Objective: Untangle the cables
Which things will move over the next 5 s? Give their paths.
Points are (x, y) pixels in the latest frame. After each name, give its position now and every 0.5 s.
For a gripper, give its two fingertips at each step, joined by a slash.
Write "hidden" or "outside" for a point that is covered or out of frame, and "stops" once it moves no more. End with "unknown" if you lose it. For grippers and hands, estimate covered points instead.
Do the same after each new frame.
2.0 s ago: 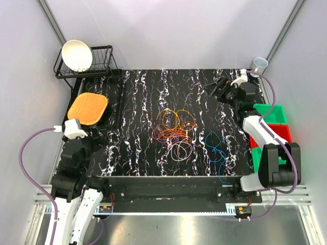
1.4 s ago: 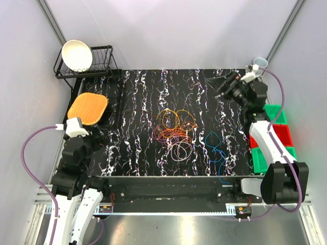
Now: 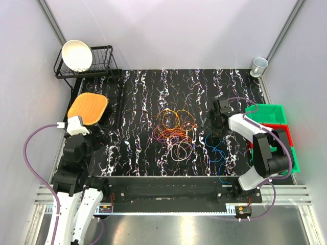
blue cable: (217, 153) (212, 152) (189, 109) (202, 109) (192, 119) (194, 121) (221, 101) (248, 95) (264, 93) hidden hidden
robot's left gripper: (89, 136)/(106, 130) (89, 135)/(106, 129) (89, 135)/(107, 129) (113, 127)/(128, 127) (156, 129)/(168, 137) (178, 113)/(193, 123) (151, 113)/(169, 120) (110, 131)/(129, 134) (109, 139)/(128, 141) stops
robot's right gripper: (202, 129)/(213, 135) (198, 132)/(198, 132) (187, 90)/(187, 90) (192, 85)/(192, 85) (190, 100)/(190, 100) (193, 103)/(193, 103) (231, 70)/(231, 70) (267, 63)/(267, 63) (276, 70)/(276, 70) (287, 71)/(287, 71) (283, 85)/(283, 85)

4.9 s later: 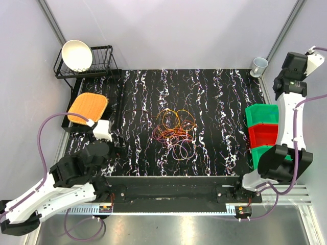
blue cable: hidden (267, 101) (264, 106) (268, 113) (269, 116) stops
robot's left gripper: (109, 139)/(128, 142) (110, 140)/(129, 142) (110, 140)/(129, 142) (118, 138)/(137, 140) (152, 133)/(169, 137) (168, 134)/(184, 138) (168, 137)/(184, 140) (166, 134)/(181, 137) (162, 132)/(178, 134) (164, 136)/(179, 139) (167, 134)/(179, 137)
robot's right gripper: (288, 81)/(288, 81) (276, 91)/(276, 91) (272, 88)/(280, 96) (238, 85)/(249, 93) (209, 101)/(221, 107) (208, 112)/(220, 119) (206, 114)/(218, 120) (205, 116)/(216, 122) (204, 117)/(215, 123) stops

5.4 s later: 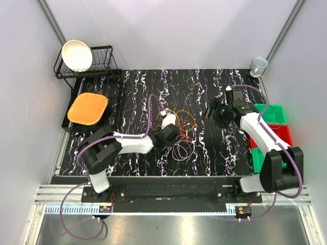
pink cable: (170, 138) (156, 133) (158, 98) (162, 134) (162, 149) (162, 151) (162, 151) (162, 151) (161, 148) (146, 98) (161, 77)
orange cable: (176, 133) (163, 129) (159, 113) (160, 133) (159, 139) (158, 138) (158, 138) (158, 138) (158, 137) (155, 124) (160, 117)
yellow cable: (175, 121) (170, 124) (167, 126) stops
white cable: (183, 150) (174, 149) (168, 147) stops
robot's left gripper: (167, 138)/(170, 138) (152, 126)/(152, 126) (151, 70)/(151, 70) (155, 126)/(167, 127) (134, 119)/(152, 120) (111, 131)/(130, 130) (107, 134)/(127, 133) stops
robot's right gripper: (202, 118)/(213, 124) (200, 118)/(212, 124) (192, 103)/(204, 108) (193, 107)/(206, 112) (174, 124)/(186, 125) (158, 153)/(170, 149) (158, 157)/(170, 153) (157, 157)/(169, 154) (160, 150)/(160, 150) (147, 99)/(147, 99) (170, 55)/(170, 55)

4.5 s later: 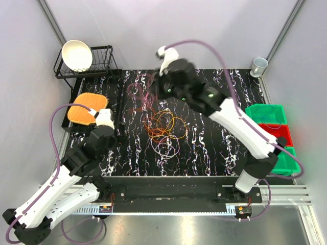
pink cable: (144, 93) (162, 75) (176, 67) (186, 72) (194, 72) (218, 52) (231, 49) (218, 81) (226, 89) hidden hidden
orange cable: (154, 122) (160, 117) (167, 110) (171, 110) (172, 113) (166, 125) (162, 135) (166, 131) stops
robot's left gripper: (108, 134)/(127, 133) (108, 134)/(127, 133) (128, 128)/(146, 129) (167, 103)/(184, 111) (188, 108)/(188, 108) (154, 127)/(154, 127) (156, 126)/(156, 126) (147, 108)/(165, 112) (119, 135)/(138, 138) (112, 138)/(131, 141) (114, 139)/(133, 141)
robot's right gripper: (149, 89)/(149, 89) (171, 54)/(171, 54) (183, 42)/(183, 42) (188, 54)/(188, 54) (202, 50)/(202, 50) (223, 35)/(223, 35) (238, 32)/(238, 32) (230, 50)/(230, 50) (249, 63)/(249, 63) (273, 76)/(273, 76) (289, 96)/(289, 96)

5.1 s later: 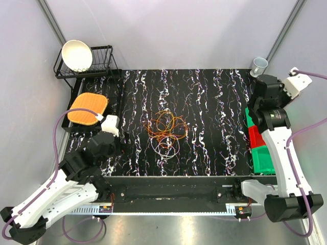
robot's left gripper: (114, 139)/(133, 141) (114, 139)/(133, 141) (114, 139)/(133, 141) (114, 139)/(133, 141) (114, 139)/(133, 141) (114, 139)/(133, 141) (114, 139)/(133, 141) (131, 137)/(148, 138) (146, 133)/(162, 135) (152, 136)/(164, 137) (150, 131)/(166, 133)
robot's right gripper: (290, 97)/(290, 97) (292, 107)/(292, 107) (284, 113)/(284, 113) (284, 124)/(284, 124) (280, 131)/(280, 131) (274, 124)/(277, 132) (263, 101)/(271, 115) (217, 86)/(232, 96) (207, 91)/(221, 98) (204, 92)/(219, 100) (204, 93)/(218, 101)

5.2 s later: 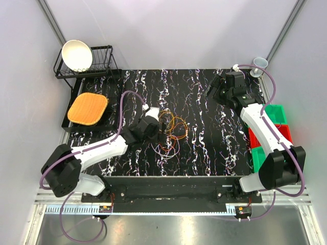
orange cable: (167, 131) (167, 131) (167, 131) (164, 123) (158, 114) (157, 124) (162, 131) (163, 133) (165, 132) (179, 106) (192, 88)
robot's left gripper: (150, 134)/(165, 137) (154, 140)/(167, 143) (155, 139)/(167, 142) (162, 136)/(162, 136) (148, 95)/(148, 95) (157, 117)/(157, 117) (163, 125)/(163, 125) (162, 125)/(162, 125) (157, 120)/(163, 125) (123, 124)/(141, 129) (113, 137)/(131, 140)
robot's right gripper: (204, 93)/(218, 101) (203, 93)/(218, 101) (203, 94)/(217, 101) (202, 94)/(216, 102) (188, 89)/(198, 90) (174, 108)/(176, 100) (168, 122)/(168, 112) (166, 121)/(166, 118) (163, 120)/(163, 120) (177, 94)/(177, 94) (212, 74)/(212, 74)

